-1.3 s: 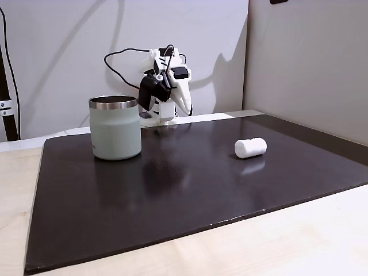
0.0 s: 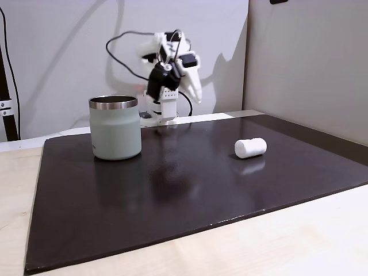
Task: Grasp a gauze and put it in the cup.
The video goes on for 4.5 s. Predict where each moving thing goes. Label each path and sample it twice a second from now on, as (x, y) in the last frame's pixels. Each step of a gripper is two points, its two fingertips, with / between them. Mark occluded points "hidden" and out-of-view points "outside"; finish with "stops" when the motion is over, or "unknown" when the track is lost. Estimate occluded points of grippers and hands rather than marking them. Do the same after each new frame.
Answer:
white gauze roll: (251, 148) (251, 148) (251, 148) (251, 148) (245, 126) (240, 104) (212, 75) (151, 48) (130, 63) (114, 76)
white robot gripper: (200, 102)/(197, 102) (220, 115)/(214, 114) (241, 127)/(231, 126) (261, 140)/(248, 138) (256, 124)/(244, 122) (250, 109)/(239, 105) (222, 85)/(214, 81) (159, 56)/(155, 54) (138, 72)/(138, 71) (121, 84)/(125, 85)

